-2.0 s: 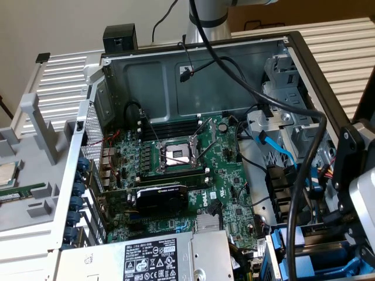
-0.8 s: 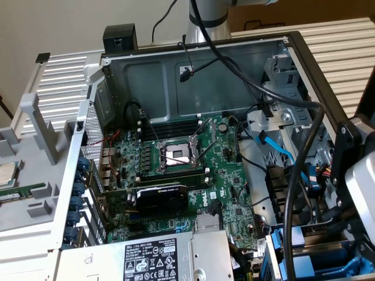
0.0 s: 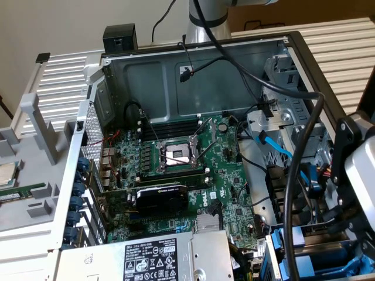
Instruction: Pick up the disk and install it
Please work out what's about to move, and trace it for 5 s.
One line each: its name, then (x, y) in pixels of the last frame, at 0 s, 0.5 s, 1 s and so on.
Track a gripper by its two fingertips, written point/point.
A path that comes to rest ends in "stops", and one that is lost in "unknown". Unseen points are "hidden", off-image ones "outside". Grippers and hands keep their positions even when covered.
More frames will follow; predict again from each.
black two-finger gripper: (319, 222)/(322, 231) (322, 223)/(325, 232) (324, 224)/(328, 233) (325, 225)/(329, 233) (325, 224)/(330, 232) (325, 222)/(330, 231) (325, 220)/(329, 229) stops

